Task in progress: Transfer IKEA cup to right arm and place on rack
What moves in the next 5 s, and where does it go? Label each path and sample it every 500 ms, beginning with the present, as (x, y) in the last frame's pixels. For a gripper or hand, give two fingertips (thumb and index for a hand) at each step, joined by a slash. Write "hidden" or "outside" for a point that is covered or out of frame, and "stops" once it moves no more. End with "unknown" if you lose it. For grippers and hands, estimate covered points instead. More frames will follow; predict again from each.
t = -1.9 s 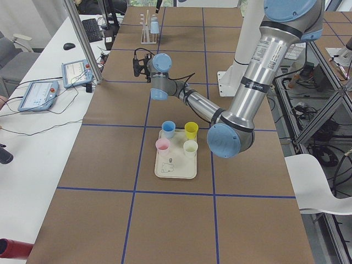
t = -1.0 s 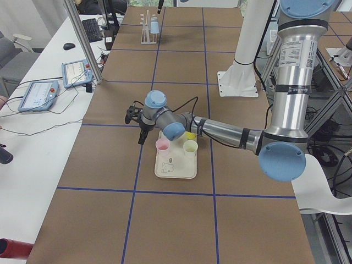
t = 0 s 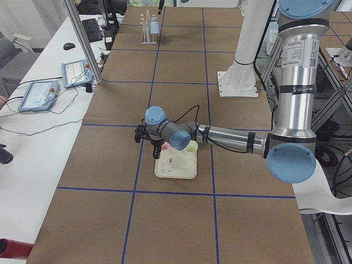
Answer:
pink cup: (163, 146) (163, 146) hidden hidden hidden (152, 86) (160, 66) (168, 50) (175, 35) (184, 27) (187, 25)
robot's left gripper: (159, 158)/(161, 145) (162, 157)/(164, 148) (164, 151)/(165, 150) (155, 146)/(155, 146) (152, 131)/(152, 131) (154, 96)/(154, 96) (164, 68)/(164, 67) (174, 48)/(174, 47) (181, 38)/(181, 38) (188, 34)/(188, 34) (193, 32)/(193, 31)
robot's right gripper: (160, 16)/(161, 12) (160, 16)/(161, 12) (160, 16)/(161, 12) (160, 15)/(161, 12) (160, 17)/(162, 14) (162, 24)/(164, 23) (163, 27)/(166, 30) (167, 27)/(172, 34) (177, 18)/(180, 30) (183, 12)/(185, 26) (186, 12)/(188, 26)

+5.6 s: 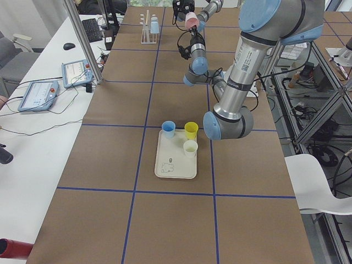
pink cup: (191, 21) (191, 21) (187, 21) (181, 21) (174, 20) (161, 15) (152, 11) (150, 7) (152, 8) (155, 8) (156, 10)
robot's left gripper: (195, 27)/(195, 27) (194, 27)/(194, 26) (194, 31)/(190, 24) (187, 40)/(181, 29) (180, 44)/(174, 33) (179, 46)/(173, 35) (178, 48)/(172, 37) (178, 49)/(171, 39) (177, 50)/(171, 40) stops
robot's right gripper: (187, 13)/(189, 27) (187, 15)/(189, 25) (187, 14)/(188, 24) (184, 14)/(185, 24) (170, 15)/(171, 23) (157, 12)/(159, 17) (150, 8)/(151, 9) (150, 5)/(151, 3) (153, 5)/(154, 2) (156, 7)/(156, 5) (155, 9)/(156, 7)

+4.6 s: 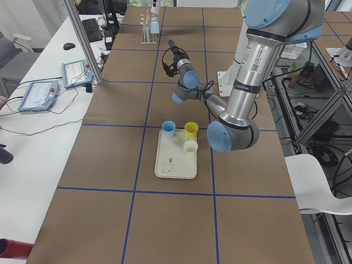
pink cup: (156, 8) (156, 10) (155, 11) (154, 13) (154, 15) (154, 18) stops
robot's left gripper: (177, 52)/(171, 41) (177, 52)/(171, 42) (178, 52)/(171, 42) (178, 52)/(171, 42) (178, 52)/(171, 42) (178, 52)/(171, 42) (173, 55)/(169, 44) (157, 67)/(154, 53) (143, 92)/(141, 78) (146, 124)/(147, 109) (164, 149)/(165, 135)
robot's right gripper: (156, 8)/(156, 6) (155, 10)/(156, 8) (155, 11)/(155, 9) (153, 12)/(154, 10) (154, 14)/(154, 11) (153, 15)/(154, 11) (152, 13)/(153, 9) (154, 11)/(155, 8) (155, 12)/(156, 9) (157, 16)/(158, 13) (158, 19)/(159, 16)

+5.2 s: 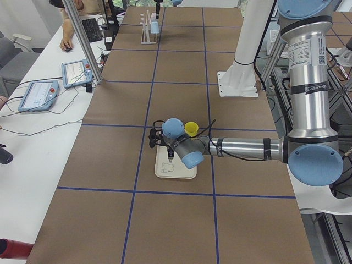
pale cream cup: hidden hidden hidden hidden hidden hidden hidden hidden (173, 41) (176, 37) (181, 32)
hand on the left: (73, 47)/(68, 50) (74, 47)/(69, 50) (75, 46)/(71, 50) (75, 46)/(71, 50) (75, 46)/(71, 50) (75, 46)/(71, 50) (75, 44)/(72, 48) (75, 36)/(72, 39) (75, 27)/(73, 31) stops
robot's left gripper: (171, 155)/(172, 140) (185, 161)/(186, 146) (191, 161)/(191, 148) (191, 155)/(191, 153) (183, 149)/(183, 149) (170, 139)/(170, 138) (154, 107)/(154, 106) (153, 73)/(153, 72) (174, 49)/(174, 49) (180, 38)/(180, 38) (184, 34)/(184, 34)
robot's right gripper: (159, 20)/(159, 17) (159, 21)/(159, 17) (159, 21)/(159, 18) (159, 21)/(159, 17) (159, 22)/(159, 18) (160, 28)/(159, 26) (162, 33)/(163, 34) (166, 33)/(167, 37) (170, 29)/(172, 37) (180, 21)/(183, 34) (184, 19)/(187, 33)

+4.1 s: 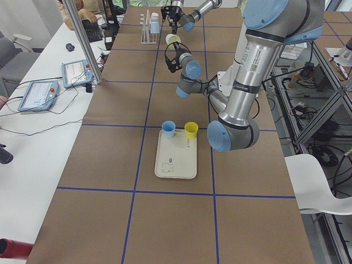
pale cream cup: (173, 41) (177, 36) (181, 32) (185, 28) (185, 28) (175, 26) (163, 23) (150, 17) (139, 12) (136, 12) (136, 14)
hand on the left: (75, 26)/(73, 30) (75, 26)/(73, 30) (75, 26)/(73, 29) (75, 26)/(73, 29) (75, 26)/(73, 29) (76, 33)/(73, 36) (77, 37)/(73, 41) (76, 31)/(73, 35) (75, 26)/(73, 30) (75, 26)/(73, 30) (75, 32)/(72, 35)
robot's left gripper: (175, 48)/(175, 47) (181, 37)/(180, 37) (184, 34)/(184, 34) (188, 33)/(188, 33) (190, 34)/(188, 31) (188, 36)/(184, 28) (184, 42)/(180, 34) (182, 47)/(179, 39) (182, 50)/(178, 42) stops
robot's right gripper: (171, 28)/(173, 37) (181, 21)/(184, 34) (184, 19)/(187, 33) (183, 20)/(186, 34) (184, 22)/(186, 32) (180, 19)/(183, 29) (161, 21)/(162, 29) (147, 17)/(148, 19) (141, 11)/(141, 9) (136, 12)/(137, 9) (138, 15)/(139, 11)

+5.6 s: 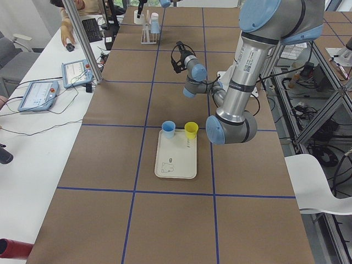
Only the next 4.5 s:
pale cream cup: (139, 18) (140, 22) (141, 26) stops
hand on the left: (74, 42)/(69, 46) (74, 43)/(70, 47) (74, 45)/(71, 49) (75, 41)/(72, 45) (76, 35)/(74, 39) (76, 28)/(75, 32) (78, 36)/(75, 39) (77, 41)/(74, 45) (75, 44)/(72, 48) (74, 46)/(71, 50)
robot's left gripper: (181, 51)/(178, 43) (181, 51)/(178, 43) (177, 53)/(174, 42) (165, 69)/(162, 55) (166, 100)/(166, 85) (178, 128)/(178, 115) (187, 133)/(185, 120) (189, 137)/(188, 126) (192, 140)/(191, 130) (193, 134)/(193, 134)
robot's right gripper: (140, 19)/(141, 15) (141, 22)/(142, 18) (142, 22)/(143, 17) (144, 21)/(145, 17) (147, 23)/(149, 19) (148, 25)/(150, 21) stops

